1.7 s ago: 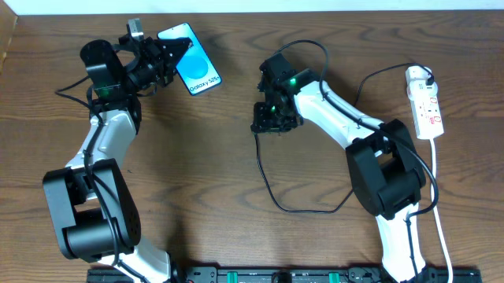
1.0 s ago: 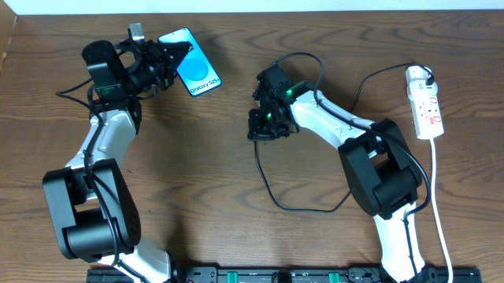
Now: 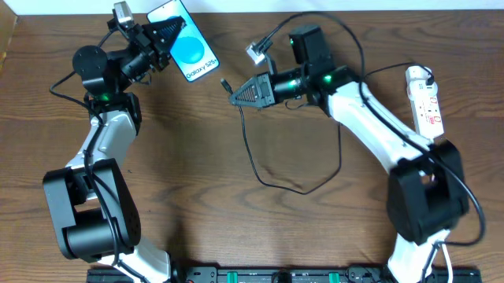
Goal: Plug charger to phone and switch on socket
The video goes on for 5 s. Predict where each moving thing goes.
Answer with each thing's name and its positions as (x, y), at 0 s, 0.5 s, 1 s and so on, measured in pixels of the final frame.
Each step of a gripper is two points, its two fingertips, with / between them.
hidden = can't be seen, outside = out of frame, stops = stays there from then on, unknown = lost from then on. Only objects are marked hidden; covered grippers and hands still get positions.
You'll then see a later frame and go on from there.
blue-screen Galaxy phone: (184, 40) (182, 38) (180, 36) (179, 34) (181, 35) (183, 36) (185, 37) (187, 40) (189, 41) (191, 44) (194, 48)
black charging cable plug: (226, 85) (221, 81) (216, 77) (210, 72) (211, 73) (212, 74) (213, 75) (214, 78) (216, 78) (220, 80) (224, 84)
robot's left gripper: (181, 20)/(180, 19) (174, 14)/(174, 13) (174, 13)/(173, 13) (175, 14)/(174, 14) (177, 16)/(176, 15) (182, 16)/(182, 16) (183, 17)/(182, 16) (186, 21)/(186, 20) (187, 24)/(187, 23) (191, 29)/(191, 29) (195, 35)/(195, 35)
robot's right gripper: (230, 100)/(230, 100) (218, 96)/(218, 96) (215, 90)/(215, 90) (213, 89)/(213, 89) (214, 89)/(214, 89) (214, 92)/(214, 92) (215, 91)/(215, 91) (214, 93)/(214, 93) (216, 91)/(216, 91) (220, 94)/(220, 94) (223, 100)/(223, 100)

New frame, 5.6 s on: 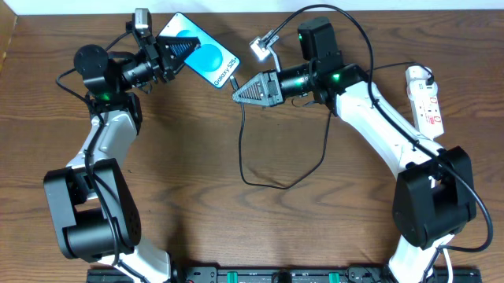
blue-screen Galaxy phone: (199, 50) (201, 55) (203, 60) (220, 72) (237, 82) (240, 82) (235, 83) (230, 82) (230, 80) (228, 81) (222, 80)
black charging cable plug: (234, 82) (232, 89) (258, 69) (265, 74) (260, 90) stops
robot's left gripper: (199, 42)/(199, 41) (201, 46)/(201, 46) (203, 53)/(203, 52) (217, 58)/(217, 58) (235, 74)/(235, 73) (237, 74)/(237, 73) (244, 76)/(244, 76) (240, 74)/(240, 73) (243, 73)/(243, 72) (246, 74)/(246, 74) (233, 68)/(233, 68)
robot's right gripper: (233, 96)/(233, 96) (227, 104)/(227, 104) (262, 88)/(262, 88) (259, 67)/(267, 67) (265, 79)/(275, 77) (278, 77)/(291, 73) (257, 88)/(268, 81) (247, 88)/(258, 82) (247, 77)/(257, 71) (244, 76)/(254, 70) (242, 80)/(254, 77)

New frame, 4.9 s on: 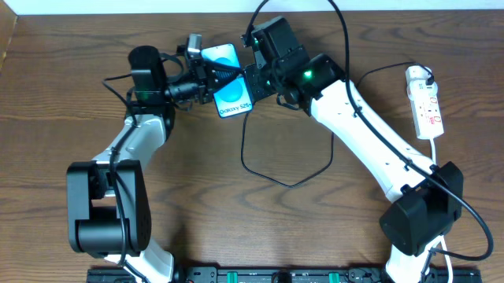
blue-screen Galaxy phone: (227, 81) (203, 74) (193, 71) (193, 71) (194, 72) (191, 72) (189, 71) (188, 69) stops
black charging cable plug: (259, 92) (259, 92) (259, 91) (257, 90) (249, 97) (232, 106) (216, 115) (210, 111) (208, 106) (209, 104) (209, 102)
robot's left gripper: (240, 71)/(240, 70) (205, 60)/(205, 59) (203, 58)/(204, 58) (203, 59)/(203, 58) (204, 61)/(204, 60) (204, 65)/(204, 64) (202, 61)/(202, 61) (199, 57)/(199, 56) stops
robot's right gripper: (243, 79)/(256, 74) (250, 89)/(263, 89) (251, 94)/(263, 99) (251, 93)/(256, 97) (248, 105)/(248, 105) (237, 120)/(237, 120) (218, 133)/(218, 133) (213, 122)/(213, 122) (212, 119)/(212, 119) (216, 114)/(216, 114) (214, 112)/(214, 112)

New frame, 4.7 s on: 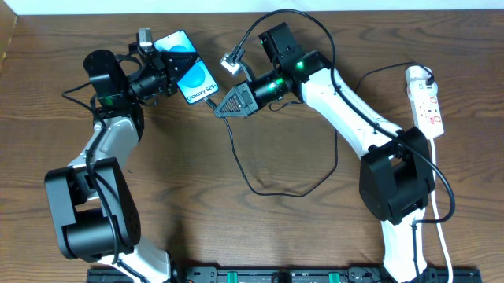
blue-screen Galaxy phone: (186, 68) (184, 66) (182, 64) (185, 65) (204, 86) (225, 110) (237, 123) (242, 131) (243, 134) (239, 134) (237, 135)
black charging cable plug: (210, 103) (208, 101) (206, 98) (207, 101) (220, 122) (235, 145) (244, 157) (248, 163) stops
robot's left gripper: (197, 55)/(197, 55) (196, 54)/(196, 53) (193, 52)/(193, 51) (198, 54)/(198, 53) (207, 75)/(207, 74) (245, 110)/(245, 109) (251, 124)/(251, 124) (256, 136)/(260, 134) (251, 133)/(268, 122) (241, 133)/(263, 120) (233, 134)/(258, 121)
robot's right gripper: (215, 112)/(215, 112) (210, 112)/(210, 112) (207, 109)/(207, 109) (211, 107)/(214, 107) (262, 90)/(267, 92) (288, 98)/(296, 99) (294, 102)/(303, 103) (295, 103)/(304, 104) (296, 104)/(305, 104) stops

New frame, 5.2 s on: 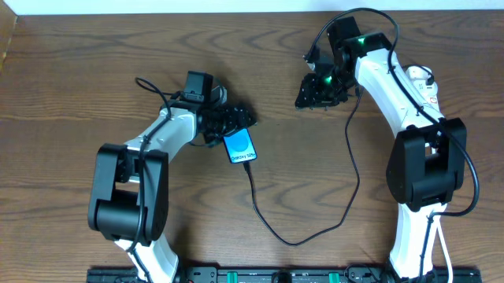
robot's left gripper: (229, 135)/(254, 122) (205, 121)/(232, 106) (176, 86)/(204, 73) stops
robot's right gripper: (298, 104)/(309, 104) (298, 104)/(309, 104) (298, 104)/(309, 104) (298, 104)/(309, 104) (299, 104)/(308, 104) (345, 77)/(355, 79) (434, 74)/(434, 74) (461, 85)/(461, 85) (455, 86)/(455, 86) (439, 92)/(439, 92) (437, 94)/(437, 94)

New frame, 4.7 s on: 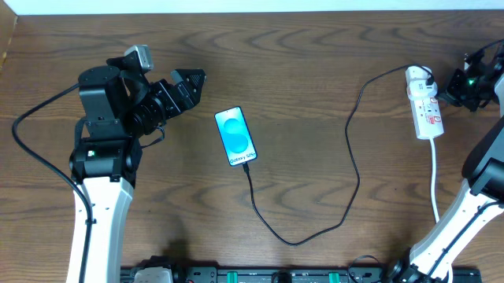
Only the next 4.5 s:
robot's right gripper: (438, 92)/(438, 92) (436, 94)/(436, 94) (435, 96)/(435, 96) (435, 96)/(435, 96) (434, 97)/(434, 97) (434, 97)/(434, 97) (410, 107)/(410, 107) (431, 99)/(431, 99) (464, 67)/(476, 74) (432, 65)/(471, 78)

